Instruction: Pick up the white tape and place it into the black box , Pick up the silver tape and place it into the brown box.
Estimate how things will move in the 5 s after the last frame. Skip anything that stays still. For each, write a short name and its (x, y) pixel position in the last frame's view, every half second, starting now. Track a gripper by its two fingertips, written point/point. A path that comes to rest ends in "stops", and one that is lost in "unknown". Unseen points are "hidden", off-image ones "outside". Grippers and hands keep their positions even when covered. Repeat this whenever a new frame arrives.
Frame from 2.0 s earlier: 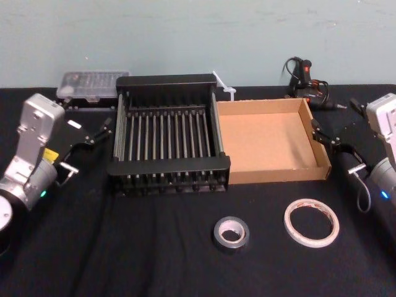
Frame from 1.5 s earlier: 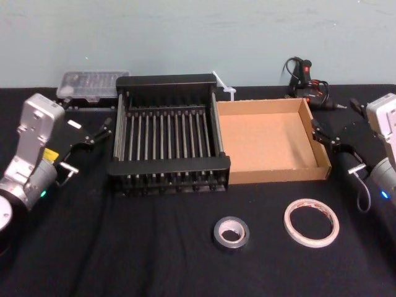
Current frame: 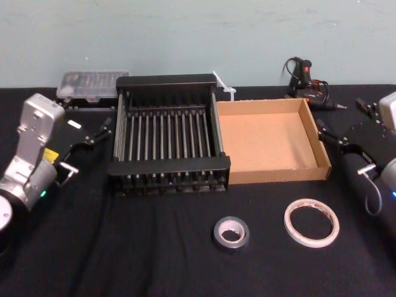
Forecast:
robot's right gripper: (322, 121)/(358, 104) (329, 148)/(365, 129) (326, 184)/(358, 165) (320, 204)/(350, 186) (316, 210)/(346, 192) (313, 214)/(343, 196) (312, 216)/(341, 198) (312, 216)/(341, 199) (312, 216)/(341, 199) (317, 213)/(335, 202) (325, 209)/(330, 206)

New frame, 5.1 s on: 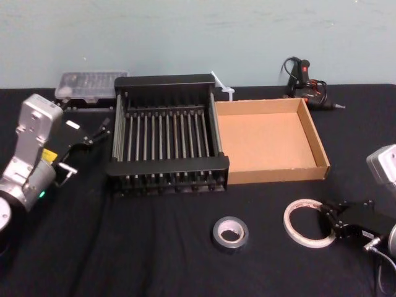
white tape roll: (311, 223) (312, 224) (305, 202) (298, 160) (293, 133) (283, 125) (254, 115) (220, 113) (195, 115) (194, 123) (184, 152)
robot's right gripper: (327, 209)/(330, 207) (327, 209)/(330, 207) (320, 186)/(323, 184) (314, 145)/(317, 144) (311, 122)/(314, 121) (301, 115)/(305, 113) (271, 100)/(274, 98) (235, 98)/(238, 96) (213, 97)/(216, 95) (213, 98)/(218, 94) (205, 102)/(224, 89)

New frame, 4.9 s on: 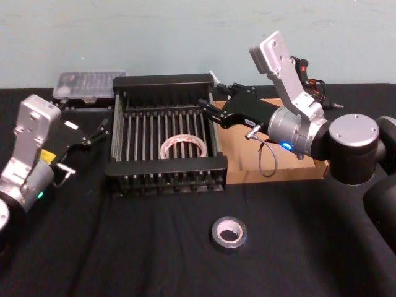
robot's right gripper: (207, 101)/(223, 90) (202, 106)/(230, 86) (228, 114)/(257, 93) (257, 158)/(283, 133) (250, 202)/(272, 174) (240, 218)/(260, 189) (232, 223)/(252, 195) (230, 223)/(249, 195) (228, 226)/(248, 199) stops

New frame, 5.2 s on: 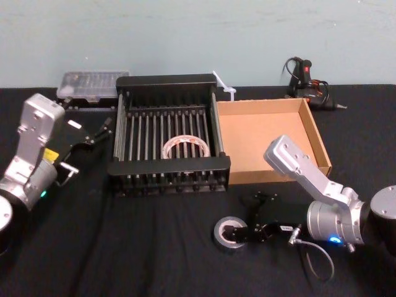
silver tape roll: (231, 235) (231, 231) (235, 223) (239, 215) (256, 177) (268, 146) (270, 141) (269, 146) (269, 151) stops
robot's right gripper: (228, 228)/(246, 202) (232, 222)/(242, 208) (237, 217)/(240, 212) (241, 209)/(245, 204) (265, 165)/(270, 161) (279, 134)/(284, 131) (280, 130)/(285, 127) (274, 132)/(288, 125) (268, 136)/(294, 122) (270, 131)/(300, 115) (295, 122)/(331, 105)

